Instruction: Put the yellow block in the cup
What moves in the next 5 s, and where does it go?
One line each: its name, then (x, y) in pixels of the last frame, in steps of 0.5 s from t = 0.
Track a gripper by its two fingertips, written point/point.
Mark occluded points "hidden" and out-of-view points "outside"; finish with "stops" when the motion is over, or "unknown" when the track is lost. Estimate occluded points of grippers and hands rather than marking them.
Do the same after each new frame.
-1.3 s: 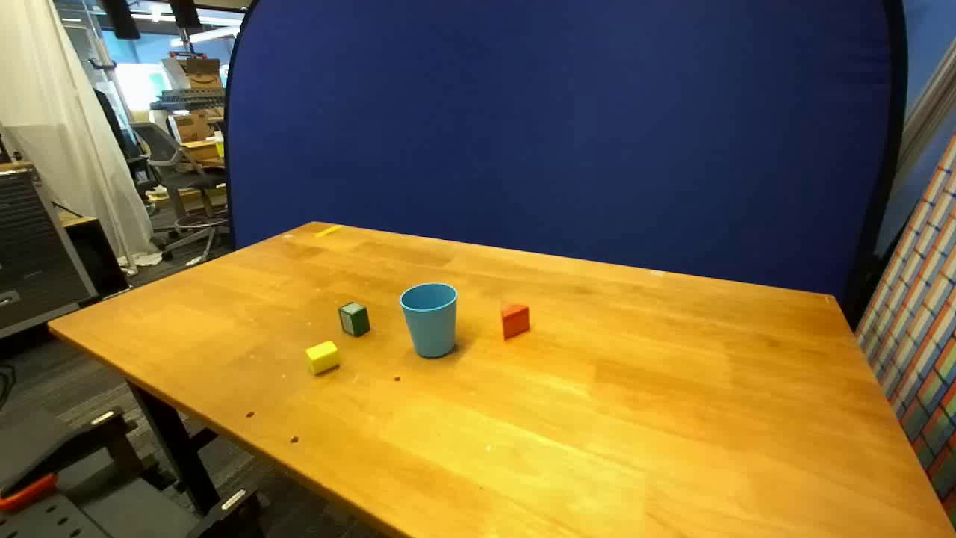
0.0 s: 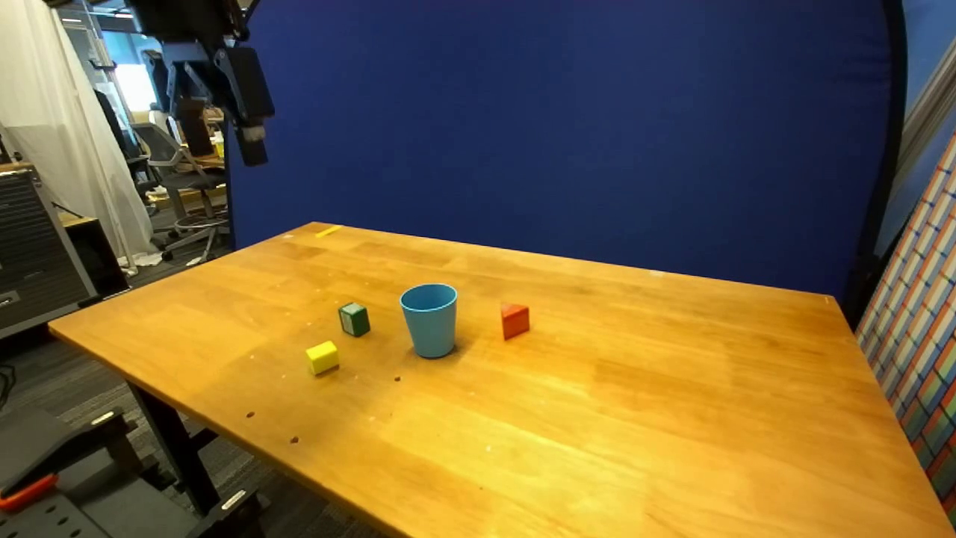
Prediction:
yellow block: (323, 357) (323, 357) (323, 357) (323, 357) (323, 357) (323, 357) (326, 356) (339, 343) (363, 310) (385, 296) (404, 290)
gripper: (257, 164)/(206, 157) (291, 225)/(243, 212) (313, 288)/(268, 272) (334, 353)/(293, 329) (323, 387)/(288, 357) (321, 372)/(291, 351) (330, 370)/(315, 362) (345, 360)/(330, 353) (369, 322)/(355, 315) (391, 302)/(377, 295) (409, 301)/(395, 293)

